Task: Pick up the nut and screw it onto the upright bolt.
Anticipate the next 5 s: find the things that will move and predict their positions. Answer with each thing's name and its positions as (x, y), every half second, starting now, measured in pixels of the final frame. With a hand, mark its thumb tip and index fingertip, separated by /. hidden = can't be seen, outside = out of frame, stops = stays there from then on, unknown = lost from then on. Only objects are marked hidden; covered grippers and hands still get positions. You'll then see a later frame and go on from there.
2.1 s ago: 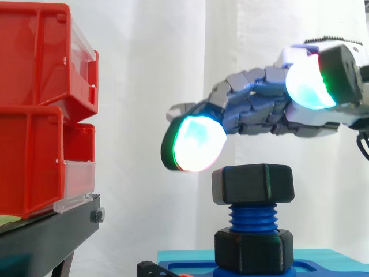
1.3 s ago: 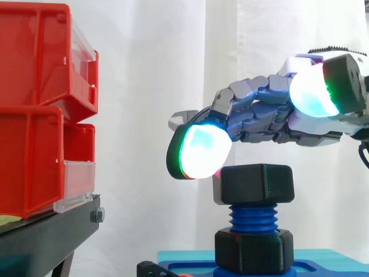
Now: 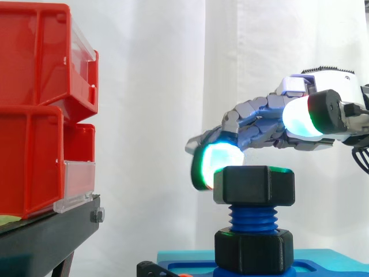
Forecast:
five-fingered robot hand: (298, 118)/(218, 181) (300, 74)/(193, 158) (306, 61)/(187, 161) (306, 75)/(193, 170) (302, 90)/(200, 176) (299, 86)/(197, 165) (299, 68)/(187, 146) (310, 75)/(193, 166) (310, 83)/(196, 170) (307, 97)/(201, 173) (302, 109)/(214, 182)

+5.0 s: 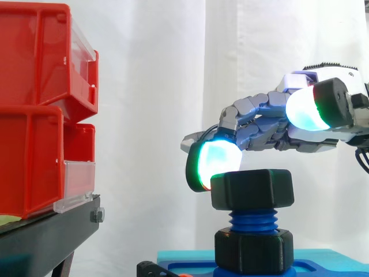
five-fingered robot hand: (302, 109)/(214, 182) (301, 112)/(242, 186) (299, 104)/(229, 182) (306, 85)/(199, 149) (314, 77)/(198, 150) (316, 85)/(204, 158) (320, 99)/(205, 164) (324, 112)/(205, 171) (322, 123)/(217, 179) (315, 132)/(236, 187) (312, 135)/(240, 188)

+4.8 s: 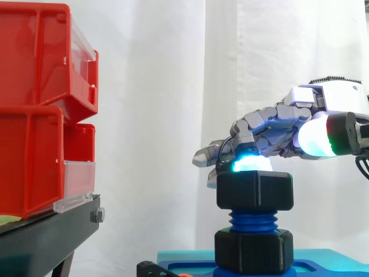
five-fingered robot hand: (313, 137)/(253, 191) (311, 132)/(221, 185) (320, 108)/(206, 163) (320, 116)/(198, 172) (321, 123)/(198, 175) (315, 132)/(208, 184) (303, 114)/(206, 168) (274, 93)/(196, 151) (241, 74)/(187, 140) (245, 62)/(186, 133) (249, 41)/(172, 121)

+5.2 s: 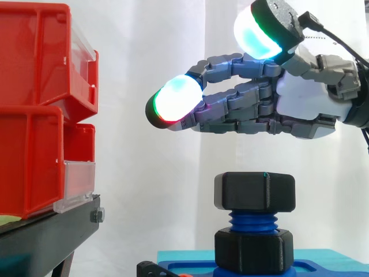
five-fingered robot hand: (251, 33)/(167, 115) (253, 48)/(164, 134) (254, 96)/(163, 178) (272, 142)/(176, 216) (276, 143)/(183, 217) (277, 139)/(194, 212) (274, 134)/(211, 207) (270, 122)/(220, 189) (264, 77)/(179, 151) (268, 40)/(148, 129) (287, 74)/(157, 173)

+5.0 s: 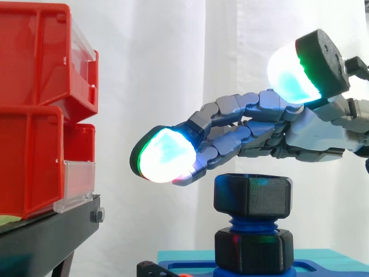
five-fingered robot hand: (287, 74)/(157, 173) (291, 91)/(165, 194) (291, 121)/(176, 207) (292, 130)/(188, 213) (294, 133)/(191, 216) (294, 137)/(196, 218) (291, 125)/(207, 205) (296, 112)/(200, 196) (303, 98)/(187, 190) (309, 85)/(174, 183) (313, 105)/(176, 196)

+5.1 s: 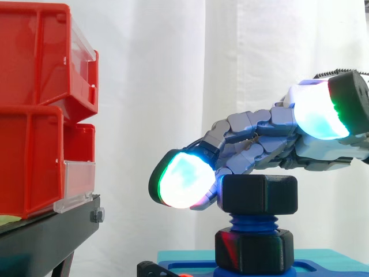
black hex nut: (257, 195) (256, 199) (255, 199) stops
five-fingered robot hand: (314, 111)/(177, 199) (308, 121)/(195, 203) (304, 105)/(190, 181) (300, 90)/(185, 160) (296, 74)/(180, 138) (299, 61)/(167, 145) (303, 72)/(171, 160) (307, 89)/(180, 178) (307, 106)/(188, 191) (303, 121)/(200, 196) (302, 130)/(216, 202)

